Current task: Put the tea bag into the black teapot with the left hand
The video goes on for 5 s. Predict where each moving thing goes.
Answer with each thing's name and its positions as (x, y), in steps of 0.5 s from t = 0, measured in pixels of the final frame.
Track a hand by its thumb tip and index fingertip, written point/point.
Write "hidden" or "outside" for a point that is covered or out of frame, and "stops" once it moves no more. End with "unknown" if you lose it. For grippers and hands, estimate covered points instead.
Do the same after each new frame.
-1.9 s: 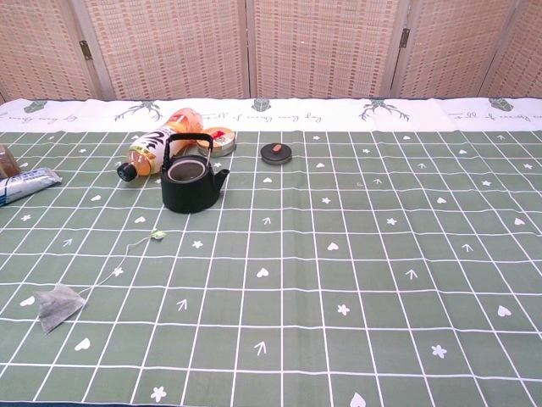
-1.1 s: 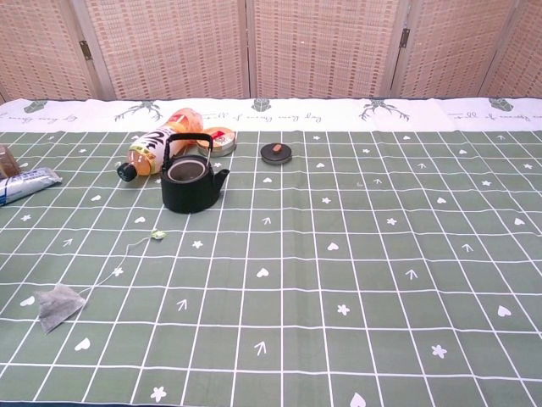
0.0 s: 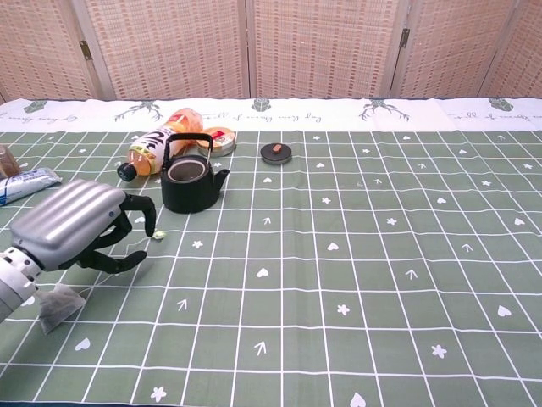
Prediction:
pyramid tea bag: (58, 306) (58, 306) (58, 306) (58, 306) (58, 306) (58, 306) (63, 302) (98, 268) (163, 203) (201, 160) (170, 159)
left robot hand: (146, 254)/(150, 235) (147, 246)/(154, 225) (154, 242)/(158, 226) (156, 237)/(159, 227) (158, 234)/(159, 227) (158, 231)/(157, 225) (155, 218)/(154, 211) (150, 165)/(149, 158) (149, 89)/(148, 81) (170, 48)/(170, 40) (160, 43)/(159, 35)

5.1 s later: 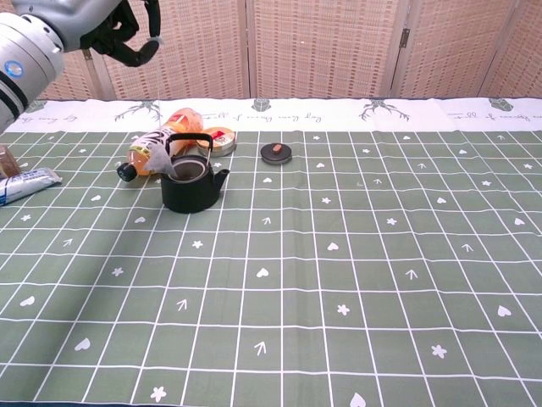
pyramid tea bag: (160, 161) (155, 169) (158, 157) (158, 155) (168, 159) (191, 165) (188, 173) stops
left robot hand: (156, 43)/(155, 36) (162, 63)/(161, 55) (173, 51)/(172, 43) (176, 48)/(175, 41) (180, 54)/(179, 46) (184, 60)/(183, 53) (160, 144)/(160, 137) (158, 220)/(158, 212) (137, 254)/(172, 162) (117, 228)/(158, 164) (151, 213)/(185, 159)

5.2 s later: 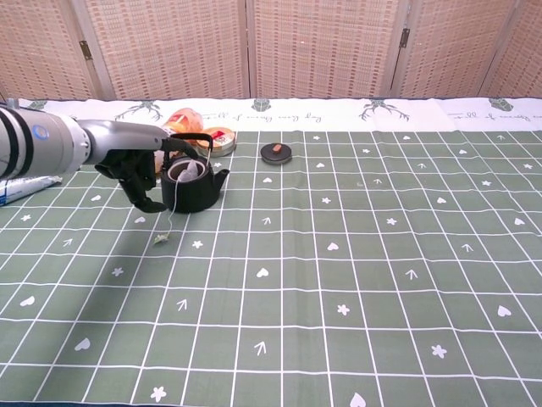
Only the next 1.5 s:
left robot hand: (165, 207)/(196, 158) (163, 218)/(192, 170) (161, 221)/(190, 174) (151, 195)/(182, 142)

